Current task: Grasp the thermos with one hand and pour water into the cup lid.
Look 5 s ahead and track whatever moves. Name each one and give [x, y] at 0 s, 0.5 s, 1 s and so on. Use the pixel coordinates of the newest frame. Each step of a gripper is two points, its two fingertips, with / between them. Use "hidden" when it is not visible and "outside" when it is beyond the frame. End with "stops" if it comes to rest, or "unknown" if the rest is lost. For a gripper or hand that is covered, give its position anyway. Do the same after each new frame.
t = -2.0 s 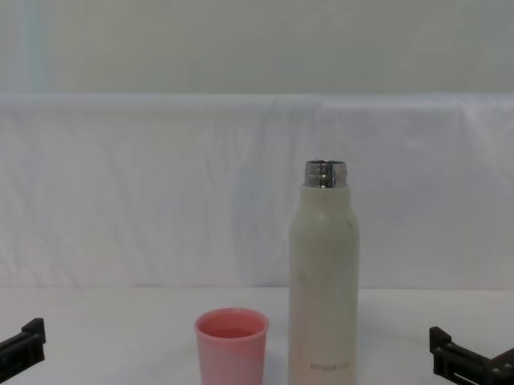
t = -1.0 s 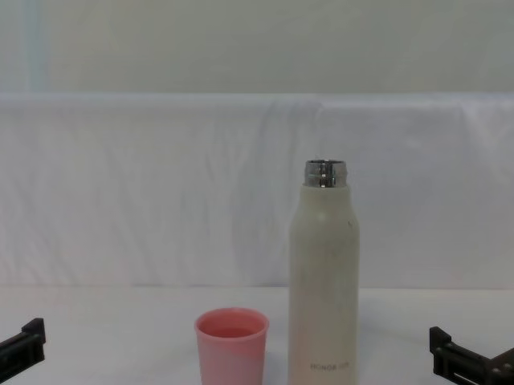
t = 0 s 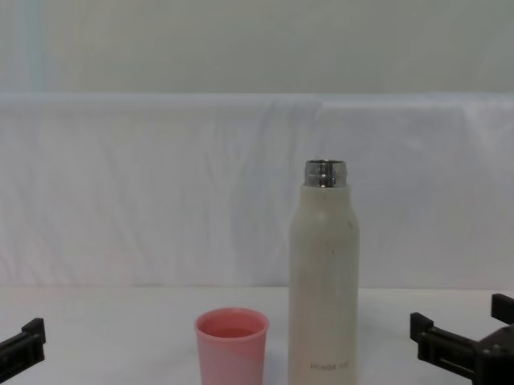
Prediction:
robot's right gripper: [411, 313]/[489, 299] [372, 308]/[442, 294] [339, 300]/[405, 288] [321, 296]/[386, 284] [312, 290]/[376, 278] [308, 283]/[372, 272] [307, 280]/[370, 270] [304, 277]/[366, 267] [296, 274]/[357, 264] [288, 274]/[350, 265] [286, 272]/[348, 264]

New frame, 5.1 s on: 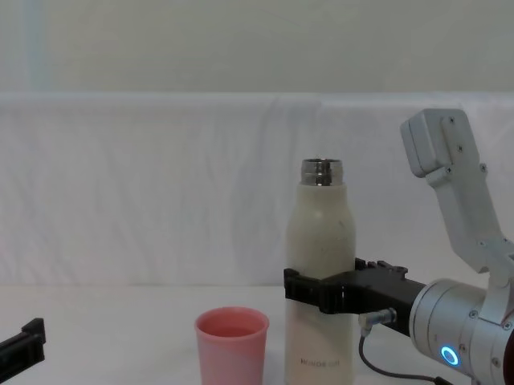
cream thermos bottle: [320, 281] [321, 281] [321, 281] [321, 281] [328, 277] [345, 264] [368, 246] [377, 251] [372, 264] [366, 273] [363, 278]
robot's right gripper: [286, 271]/[348, 263] [287, 268]/[348, 261] [286, 268]/[347, 261] [287, 268]/[346, 262] [288, 268]/[347, 262] [311, 249]/[370, 240] [333, 241]/[393, 218] [343, 259]/[397, 220] [338, 281]/[386, 232] [332, 294]/[373, 236] [335, 301]/[371, 238]

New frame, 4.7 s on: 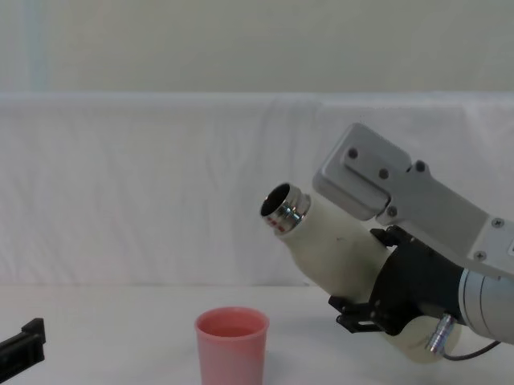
cream thermos bottle: [364, 276] [362, 279] [361, 282] [361, 283] [361, 284] [360, 285] [358, 287] [356, 288] [358, 287] [354, 286] [350, 284]
robot's right gripper: [332, 297]/[370, 237] [337, 301]/[371, 237] [337, 309]/[364, 241] [339, 314]/[362, 244] [341, 319]/[359, 247] [342, 321]/[357, 249] [340, 324]/[353, 251] [338, 323]/[346, 250] [342, 320]/[348, 248] [340, 317]/[344, 245] [337, 314]/[338, 243]

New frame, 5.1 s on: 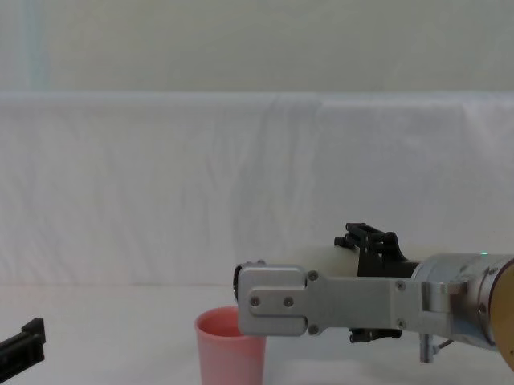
cream thermos bottle: [349, 284] [348, 281] [347, 278] [346, 275] [345, 272] stops
robot's right gripper: [337, 314]/[338, 243] [336, 311]/[335, 241] [337, 308]/[333, 238] [337, 305]/[333, 235] stops

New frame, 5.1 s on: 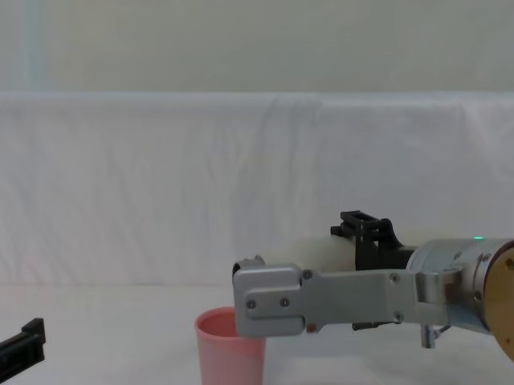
cream thermos bottle: [348, 271] [362, 246] [379, 232] [391, 233] [381, 240] [356, 249] [344, 262] [342, 274] [341, 279] [341, 283] [341, 288]
robot's right gripper: [339, 302]/[335, 232] [341, 282]/[351, 212] [357, 257]/[394, 194] [364, 239]/[423, 202] [343, 238]/[403, 219] [320, 238]/[376, 231] [311, 251]/[367, 243] [308, 264]/[364, 254] [309, 269]/[365, 259] [308, 273]/[364, 264] [308, 277]/[364, 268]

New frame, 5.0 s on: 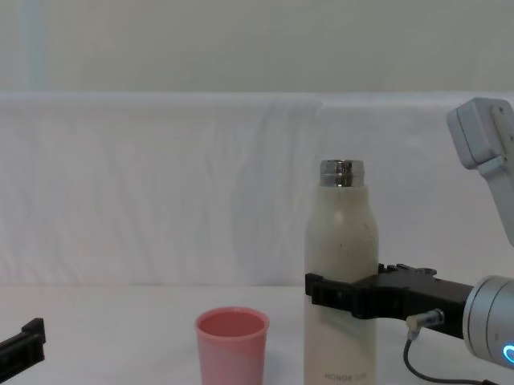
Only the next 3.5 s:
robot's right gripper: [308, 277]/[364, 268] [307, 280]/[364, 272] [306, 281]/[365, 272] [306, 281]/[365, 272] [310, 283]/[369, 273] [320, 291]/[380, 280] [343, 291]/[405, 280] [357, 305]/[423, 292]

